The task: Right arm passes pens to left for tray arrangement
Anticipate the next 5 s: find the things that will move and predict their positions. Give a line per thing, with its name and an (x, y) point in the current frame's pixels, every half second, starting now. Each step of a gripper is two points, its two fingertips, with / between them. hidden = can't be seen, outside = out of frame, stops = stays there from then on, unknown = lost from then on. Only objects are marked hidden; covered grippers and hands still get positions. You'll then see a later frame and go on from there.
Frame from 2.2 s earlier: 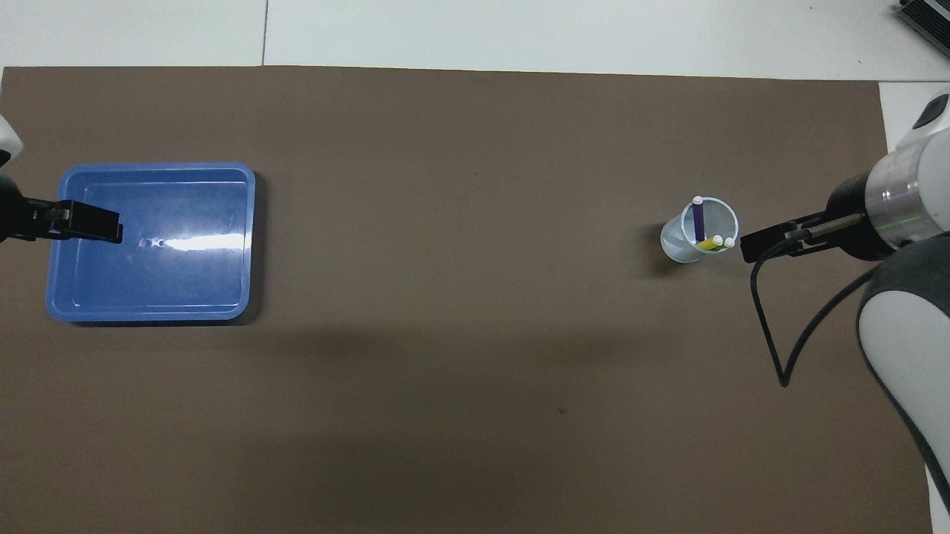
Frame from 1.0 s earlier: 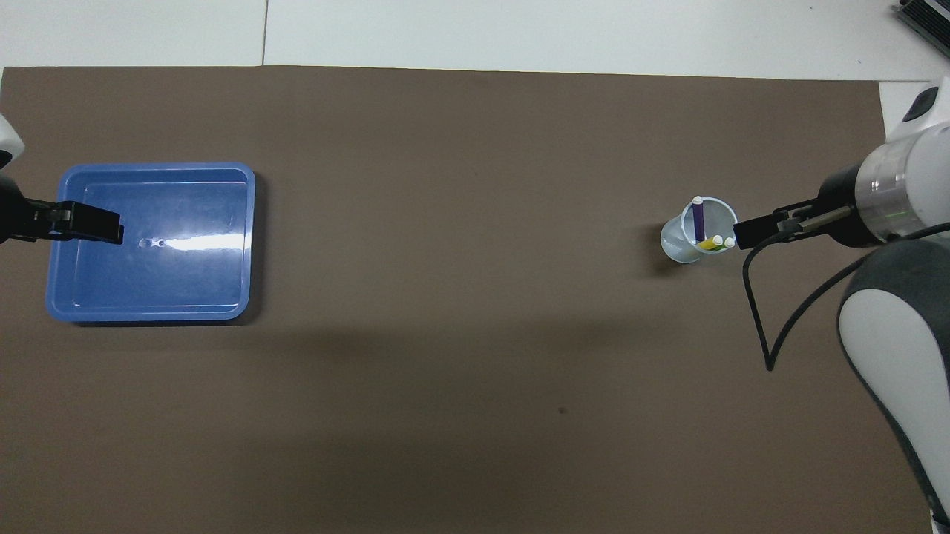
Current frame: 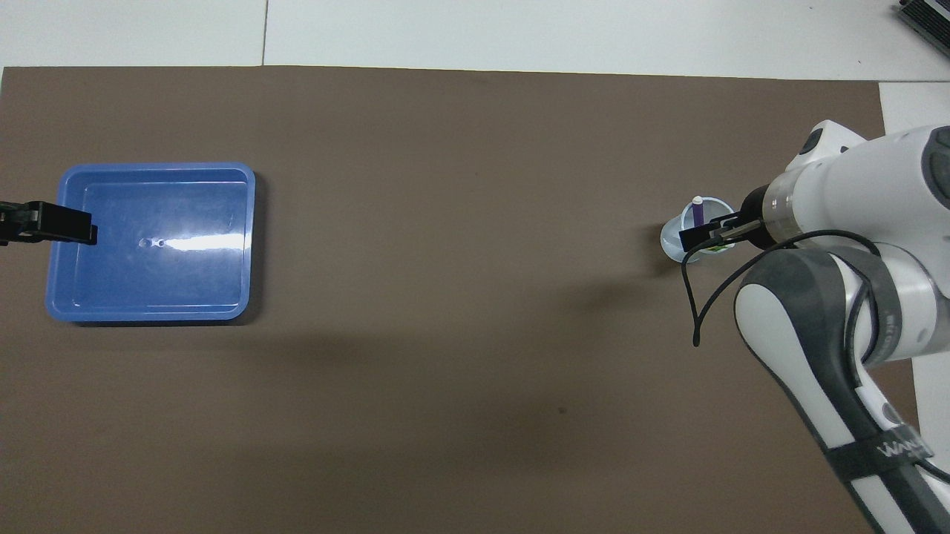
green pen: (717, 246) hidden hidden hidden hidden hidden (718, 221) stops
robot's left gripper: (88, 234)/(4, 235) (71, 235)/outside (67, 238)/outside stops
robot's right gripper: (749, 222)/(689, 239) (744, 223)/(686, 239) (731, 231)/(675, 244) (727, 233)/(672, 246) (727, 237)/(673, 249) (724, 241)/(670, 253) (719, 242)/(668, 253) (722, 233)/(680, 245) (720, 234)/(687, 243) stops

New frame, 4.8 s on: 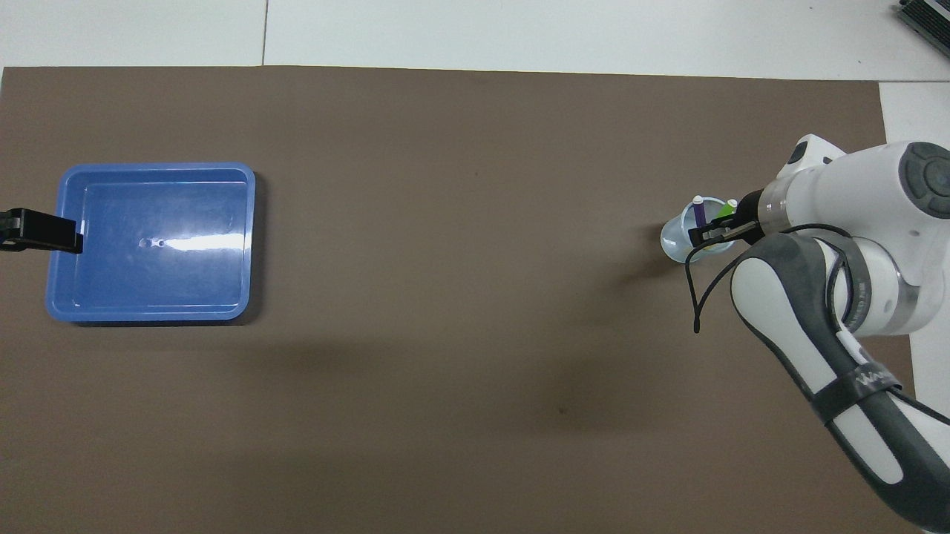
yellow pen: hidden hidden (707, 243) (707, 242) (711, 235) (708, 224) (687, 225) (640, 232) (547, 238) (470, 235) (405, 240)
robot's left gripper: (71, 242)/outside (71, 242)/outside (71, 242)/outside (71, 242)/outside (70, 242)/outside (71, 244)/outside (71, 245)/outside (110, 263)/(40, 303) (168, 254)/(128, 324) (193, 215)/(186, 299) (248, 193)/(255, 277)
robot's right gripper: (721, 228)/(693, 237) (718, 231)/(693, 238) (715, 233)/(705, 236) (715, 233)/(706, 237) (721, 225)/(712, 229) (745, 198)/(736, 203) (714, 200)/(704, 206) (662, 211)/(650, 214) (568, 219)/(556, 218) (496, 224)/(484, 218) (435, 232)/(423, 225)

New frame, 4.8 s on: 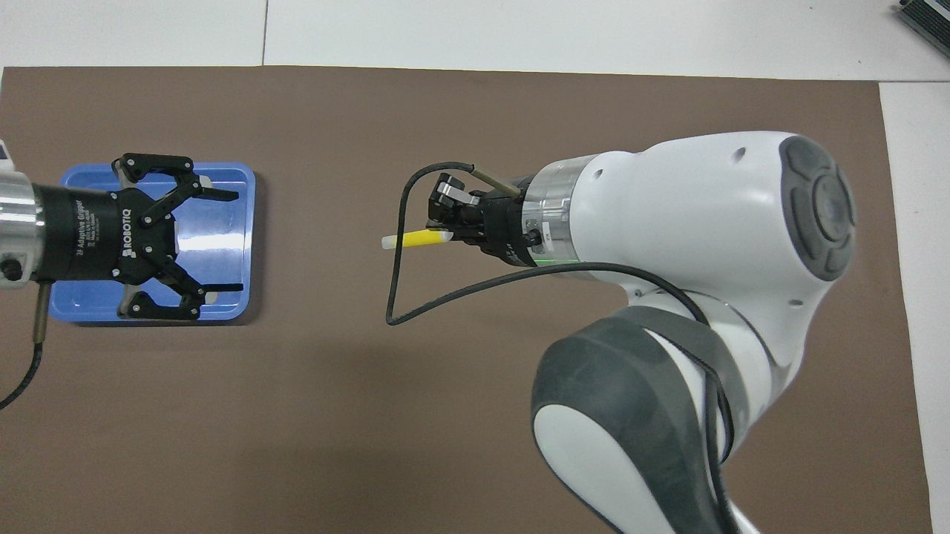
yellow pen: (420, 237) (372, 244) (361, 248) (358, 249) (358, 249) (358, 249) (358, 248) (290, 285) (240, 299) (196, 296) (154, 277)
robot's left gripper: (230, 198)/(234, 282) (275, 185)/(286, 266) (313, 196)/(325, 271) (349, 212)/(357, 276) (345, 219)/(351, 268) (352, 237)/(354, 252) (351, 238)/(353, 252) (286, 268)/(283, 282) (237, 278)/(229, 288) (205, 278)/(193, 281) (181, 269)/(169, 268)
robot's right gripper: (446, 229)/(434, 222) (401, 237)/(390, 228) (385, 244)/(374, 235) (385, 244)/(374, 235) (385, 244)/(374, 235) (389, 239)/(377, 231) (405, 254)/(368, 224) (532, 243)/(464, 228) (660, 193)/(597, 213) (705, 184)/(651, 211) (703, 174)/(655, 202)

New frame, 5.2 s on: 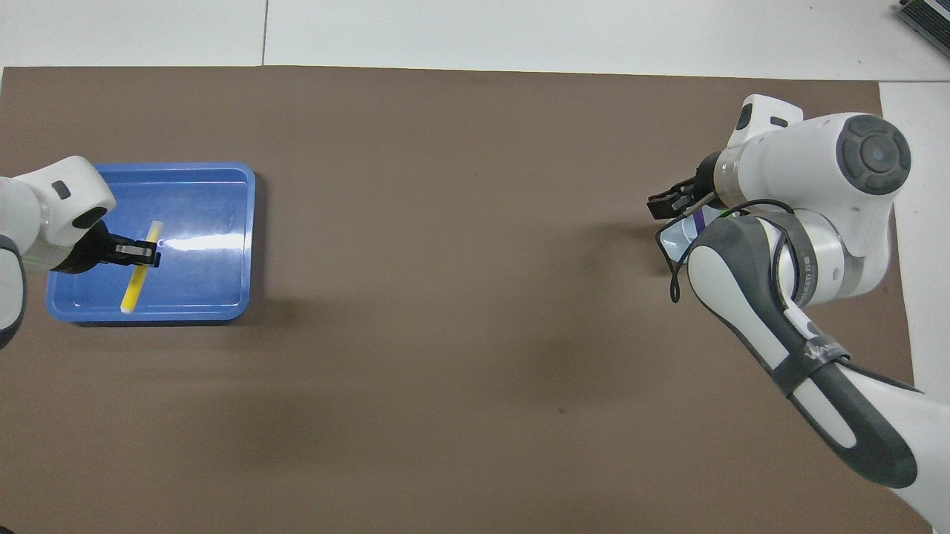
yellow pen: (141, 267) (108, 263) (104, 248) (98, 244) (98, 243) (100, 241) (103, 240) stops
purple pen: (699, 224) (699, 224) (699, 224) (699, 224) (699, 224) (698, 225) (699, 224) (683, 225) (643, 231) (604, 237) (522, 238)
robot's left gripper: (152, 258)/(140, 256) (111, 254)/(100, 254) (111, 238)/(101, 239) (101, 234)/(91, 235) (101, 231)/(91, 232) (103, 230)/(92, 231) (111, 230)/(93, 231) (123, 229)/(71, 231) (116, 226)/(63, 228) (92, 200)/(35, 203) (90, 197)/(37, 213)
robot's right gripper: (699, 175)/(655, 202) (702, 177)/(665, 201) (708, 192)/(680, 209) (709, 194)/(685, 209) (705, 195)/(685, 207) (700, 199)/(689, 205) (699, 200)/(690, 206) (710, 183)/(701, 189) (707, 165)/(697, 173) (617, 191)/(605, 197) (546, 198)/(533, 198)

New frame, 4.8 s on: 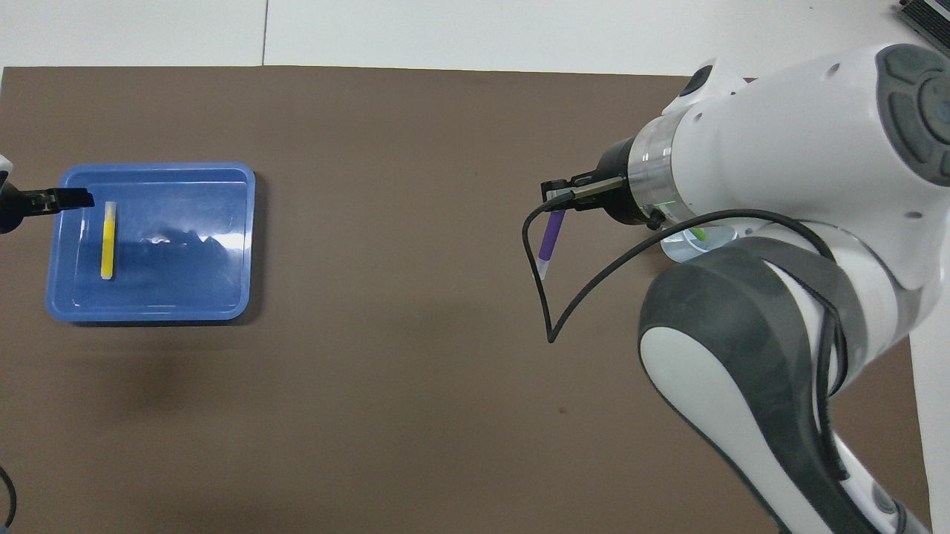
purple pen: (552, 237) (459, 240) (400, 243) (358, 250) (331, 260) (324, 268) stops
robot's left gripper: (83, 198)/(26, 206) (126, 189)/(85, 225) (180, 177)/(164, 236) (195, 168)/(194, 237) (200, 179)/(204, 253) (239, 199)/(247, 273) (259, 232)/(266, 306) (290, 242)/(305, 310) (302, 244)/(315, 300) (317, 249)/(327, 292) (319, 262)/(323, 276)
robot's right gripper: (564, 198)/(552, 200) (487, 203)/(473, 199) (437, 208)/(426, 199) (397, 221)/(386, 211) (374, 234)/(363, 225) (366, 243)/(355, 234) stops

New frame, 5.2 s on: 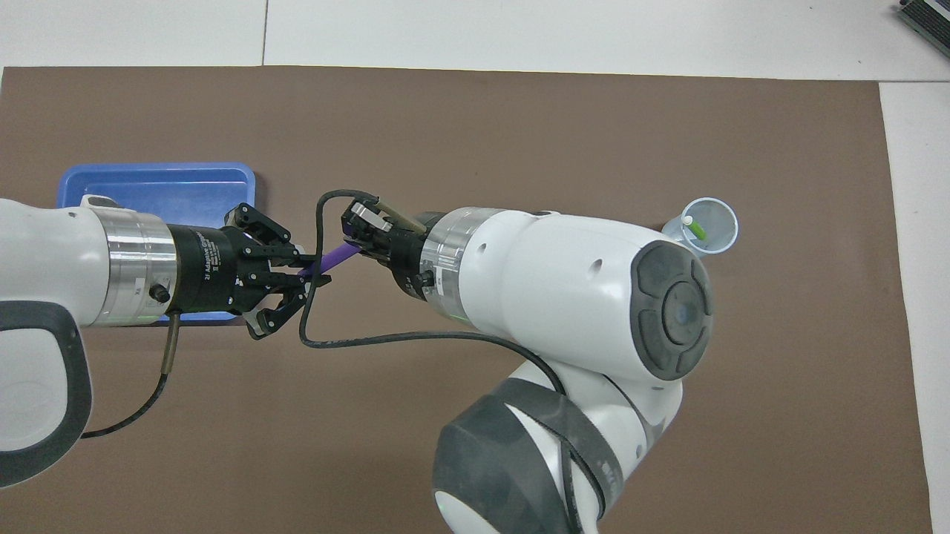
purple pen: (322, 266) (314, 274) (278, 291) (230, 302) (201, 289) (180, 253) (164, 229) (165, 228) stops
robot's left gripper: (319, 261)/(323, 276) (317, 261)/(319, 276) (278, 278)/(274, 292) (224, 280)/(215, 289) (206, 278)/(195, 283) (185, 235)/(173, 235) (170, 220)/(159, 219) (175, 219)/(164, 218) (174, 224)/(164, 223) stops
robot's right gripper: (365, 244)/(353, 235) (401, 246)/(359, 210) (504, 217)/(449, 194) (599, 191)/(537, 198) (677, 185)/(621, 210) (682, 191)/(633, 217) (702, 193)/(662, 216) (695, 196)/(664, 214) (693, 201)/(673, 213) (690, 205)/(679, 212) (686, 208)/(684, 209)

